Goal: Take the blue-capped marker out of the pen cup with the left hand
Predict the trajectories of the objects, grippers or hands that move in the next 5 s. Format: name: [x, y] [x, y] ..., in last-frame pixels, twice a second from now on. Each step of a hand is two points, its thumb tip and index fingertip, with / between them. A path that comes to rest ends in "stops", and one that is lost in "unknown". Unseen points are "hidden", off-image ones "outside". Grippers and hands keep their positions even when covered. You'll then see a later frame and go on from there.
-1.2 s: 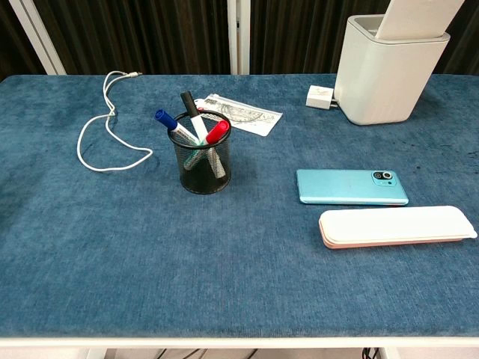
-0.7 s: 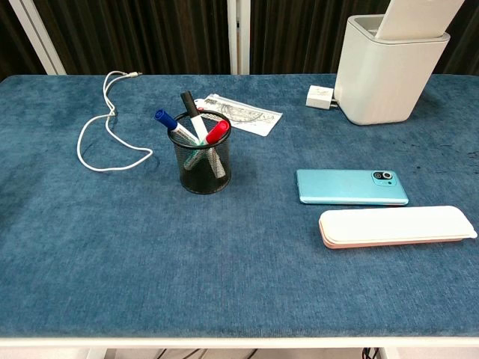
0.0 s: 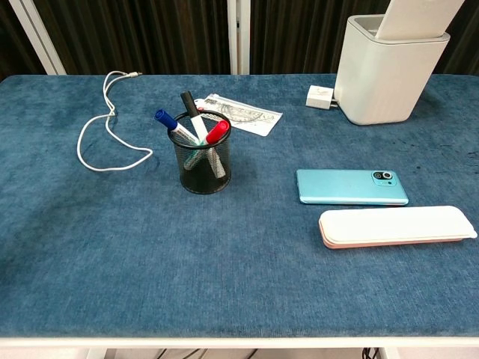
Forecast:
blue-capped marker: [186, 135] [186, 135] [186, 135] [186, 135] [189, 135] [183, 121] [126, 92] [40, 58] [25, 114] [28, 171] [20, 172]
left robot hand: outside [101, 125]/[131, 78] [143, 132]/[166, 98] [163, 131]/[178, 111] [169, 127]/[177, 115] [163, 111]/[170, 99] [103, 80]/[110, 67] [10, 46]/[16, 31] [0, 112]/[4, 97] [6, 133]/[21, 73] outside

